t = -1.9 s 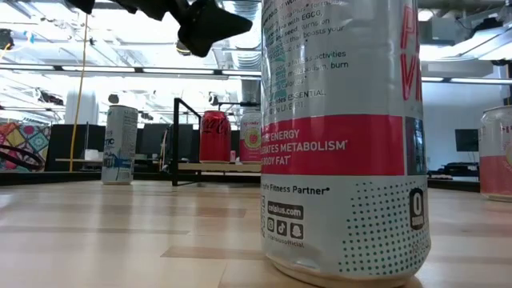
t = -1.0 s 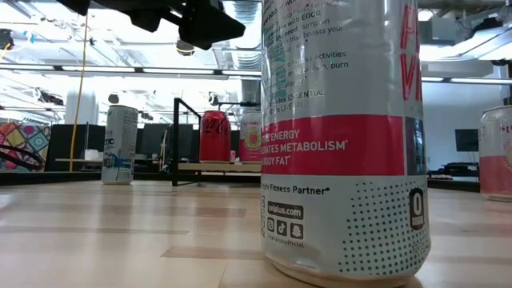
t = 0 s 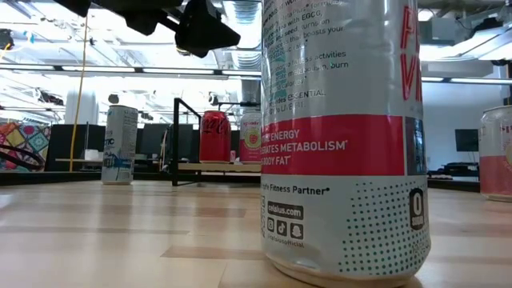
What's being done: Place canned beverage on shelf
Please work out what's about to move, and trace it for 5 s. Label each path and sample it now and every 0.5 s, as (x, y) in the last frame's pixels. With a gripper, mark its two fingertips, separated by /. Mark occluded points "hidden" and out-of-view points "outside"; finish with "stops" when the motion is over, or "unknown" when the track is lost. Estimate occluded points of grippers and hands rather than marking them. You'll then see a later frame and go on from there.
red Coca-Cola can: hidden hidden hidden hidden hidden (453, 101) (421, 125) (404, 144) hidden hidden hidden
robot's left gripper: (237, 38)/(186, 3) (237, 39)/(186, 4) (237, 39)/(186, 4) (236, 37)/(182, 2) (236, 36)/(181, 1) (227, 24)/outside (221, 30)/outside (222, 31)/outside (221, 32)/outside (221, 34)/(170, 2) (215, 39)/(158, 6)
robot's right gripper: outside outside outside outside outside outside (403, 127)/(420, 134) (402, 143)/(416, 150) (371, 112)/(391, 126) (340, 103)/(362, 108) (321, 151)/(349, 145)

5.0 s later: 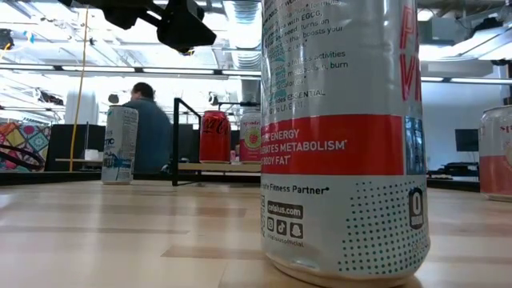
red Coca-Cola can: hidden hidden hidden (277, 69) (260, 61) (244, 53) (233, 57) (225, 69) (214, 89) (207, 125) (206, 132)
robot's left gripper: (215, 39)/(158, 6) (216, 39)/(161, 8) (231, 52)/(216, 25) (242, 57)/(245, 24) (245, 64)/(242, 24) (245, 60)/(238, 19) (244, 57)/(237, 26) (237, 53)/(236, 32) (213, 85)/(215, 79) (211, 121)/(211, 118) (207, 126)/(209, 123)
robot's right gripper: (321, 151)/(349, 145) (326, 196)/(354, 190) (313, 177)/(335, 169) (282, 118)/(302, 113) (270, 109)/(289, 101) (244, 87)/(263, 82) (242, 88)/(262, 84) (275, 59)/(292, 60) (327, 74)/(340, 74) (326, 87)/(339, 84) (326, 87)/(338, 83)

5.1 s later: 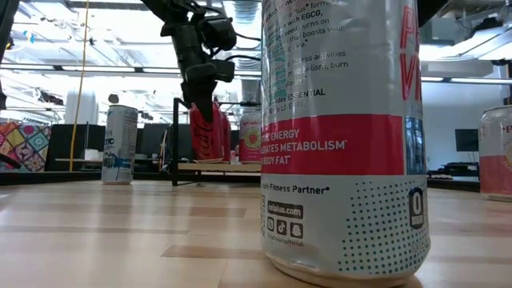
robot's left gripper: (207, 126)/(209, 123) (205, 126)/(209, 123) (204, 123)/(208, 119) (200, 87)/(202, 80) (191, 90)/(189, 89) (197, 107)/(197, 107) (199, 111)/(199, 111) (193, 104)/(193, 104) (154, 48)/(154, 48) (145, 59)/(145, 59) (129, 15)/(129, 15)
robot's right gripper: (326, 87)/(338, 83) (326, 87)/(338, 83) (326, 87)/(338, 83) (328, 88)/(339, 86) (333, 82)/(344, 83) (334, 79)/(345, 83) (334, 80)/(345, 83) (335, 78)/(346, 82) (327, 73)/(343, 85) (300, 13)/(316, 49) outside

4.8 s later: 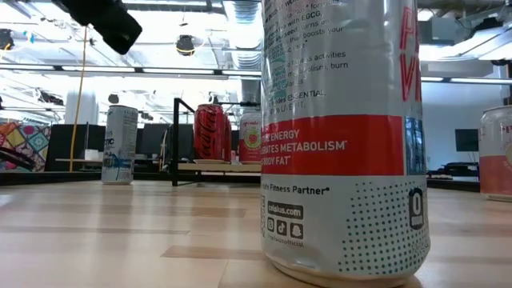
robot's left gripper: (142, 29)/(142, 29) (96, 26)/(96, 26) (109, 42)/(109, 42) (109, 44)/(109, 44) (110, 48)/(110, 48) (105, 5)/(105, 5) (111, 25)/(111, 25) (115, 26)/(115, 26) (121, 32)/(121, 32) (120, 32)/(120, 32) (116, 38)/(116, 38)
robot's right gripper: outside outside (418, 18)/(431, 38) (441, 76)/(450, 79) (475, 74)/(454, 83) (504, 100)/(452, 110) outside/(499, 97) outside (503, 118)/outside (483, 91)/outside (510, 100)/outside

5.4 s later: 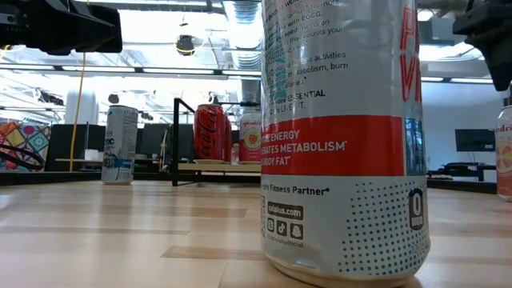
robot's right gripper: (501, 101)/outside (494, 138)/outside (504, 146)/outside (469, 103)/(509, 117) (328, 66)/(345, 83) (275, 107)/(278, 110) (275, 120)/(276, 121) (277, 121)/(278, 124) (276, 120)/(278, 123) (276, 118)/(280, 121) (292, 88)/(300, 95)

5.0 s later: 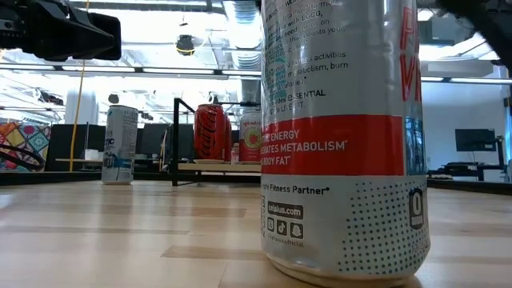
white and pink Spindrift can: hidden hidden hidden hidden (266, 134) (263, 134) (258, 134) (256, 134) (254, 134) (249, 134) (248, 134)
robot's right gripper: (292, 85)/(300, 93) (292, 87)/(306, 90) (301, 128)/(301, 128) (292, 128)/(292, 128) (284, 127)/(284, 127) (277, 122)/(277, 122) (274, 120)/(274, 120) (270, 116)/(270, 116) (269, 124)/(269, 124) (266, 130)/(266, 130) (259, 107)/(259, 107)

